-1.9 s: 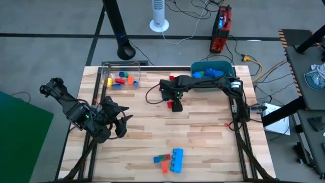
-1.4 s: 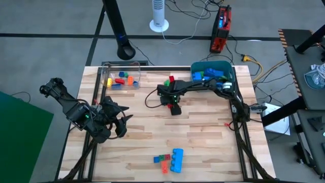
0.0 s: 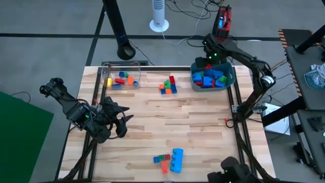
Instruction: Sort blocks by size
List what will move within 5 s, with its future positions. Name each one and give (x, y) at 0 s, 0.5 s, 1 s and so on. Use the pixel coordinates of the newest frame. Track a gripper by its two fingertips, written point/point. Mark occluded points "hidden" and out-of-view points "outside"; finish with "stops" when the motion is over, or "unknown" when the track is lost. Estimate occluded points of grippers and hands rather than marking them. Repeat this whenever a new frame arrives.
large red block: (208, 66) (206, 70) (204, 75) stops
left gripper: (134, 115)/(130, 108) (136, 117)/(132, 110) (137, 119)/(134, 112) (142, 114)/(140, 107) (150, 103)/(148, 96) (156, 94)/(156, 87) (157, 92)/(156, 86) (154, 92)/(154, 86) (155, 92)/(156, 86) (157, 92)/(159, 86) (158, 94)/(159, 88)
right gripper: (206, 65)/(212, 65) (203, 70)/(211, 70) (201, 74)/(210, 74) (199, 77)/(209, 78) (197, 78)/(207, 80) (196, 80)/(206, 82) (196, 79)/(205, 81) stops

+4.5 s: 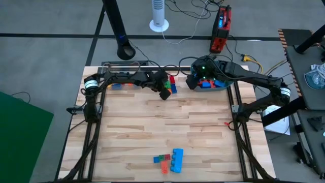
small orange block: (168, 91) (168, 91) (169, 91) (170, 91) (172, 93) (174, 94) hidden (173, 93) stops
left gripper: (157, 92)/(159, 86) (158, 94)/(159, 88) (159, 94)/(160, 89) (159, 95)/(161, 90) (161, 94)/(163, 89) (162, 94)/(165, 89) (162, 96)/(166, 91) (162, 97)/(165, 93) (161, 96)/(164, 91) (158, 91)/(162, 87) (157, 90)/(161, 86)

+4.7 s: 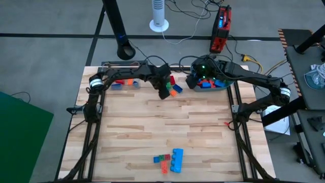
small blue block: hidden hidden hidden hidden (157, 96) (156, 94) (151, 93) (148, 93) stops
left gripper: (157, 89)/(161, 85) (157, 90)/(162, 87) (158, 91)/(162, 88) (158, 91)/(162, 89) (158, 93)/(163, 90) (155, 93)/(161, 90) (152, 93)/(158, 90) (147, 90)/(149, 86) (145, 89)/(142, 86) (148, 91)/(142, 90) (150, 94)/(144, 93)

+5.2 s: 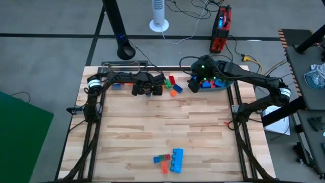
small blue block: (148, 93) (148, 93) hidden hidden hidden hidden (121, 75) (121, 75) (122, 76) (123, 78) (124, 79)
left gripper: (151, 95)/(144, 94) (150, 95)/(146, 94) (148, 93)/(143, 92) (145, 92)/(141, 91) (141, 91)/(136, 89) (135, 87)/(131, 85) (124, 76)/(119, 74) (124, 76)/(119, 74) (124, 76)/(119, 74) (125, 77)/(118, 74) (124, 71)/(116, 68)

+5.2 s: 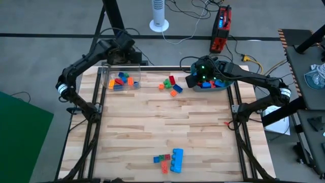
left gripper: (123, 67)/(115, 64) (124, 68)/(116, 65) (125, 68)/(117, 66) (133, 70)/(128, 65) (135, 94)/(132, 87) (139, 116)/(136, 110) (149, 127)/(146, 121) (151, 131)/(148, 124) (145, 135)/(143, 127) (141, 135)/(139, 127) (140, 134)/(138, 127)
right gripper: (194, 78)/(204, 80) (194, 78)/(204, 80) (194, 78)/(204, 80) (194, 78)/(204, 80) (194, 77)/(204, 79) (192, 83)/(199, 87) (189, 109)/(192, 116) (184, 131)/(183, 138) (177, 146)/(181, 154) (174, 154)/(183, 158) (173, 157)/(182, 159)

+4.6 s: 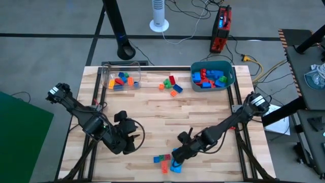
long light blue block: (177, 161) (177, 161) (181, 150) (184, 144) (188, 138) (189, 134) (188, 135) (186, 135) (200, 92) (208, 81) (213, 81)
left gripper: (141, 135)/(138, 127) (140, 134)/(138, 127) (140, 134)/(138, 126) (140, 134)/(138, 126) (140, 133)/(138, 126) (140, 133)/(138, 125) (140, 133)/(139, 125) (141, 127)/(139, 119) (143, 119)/(140, 111) (146, 112)/(145, 105) (149, 106)/(151, 100)
right gripper: (174, 155)/(183, 158) (173, 158)/(181, 160) (177, 149)/(185, 149) (180, 144)/(188, 143) (183, 138)/(192, 137) (185, 135)/(193, 134) (184, 136)/(192, 134) (182, 136)/(190, 133) (195, 91)/(204, 91) (199, 79)/(208, 80) (199, 77)/(210, 78)

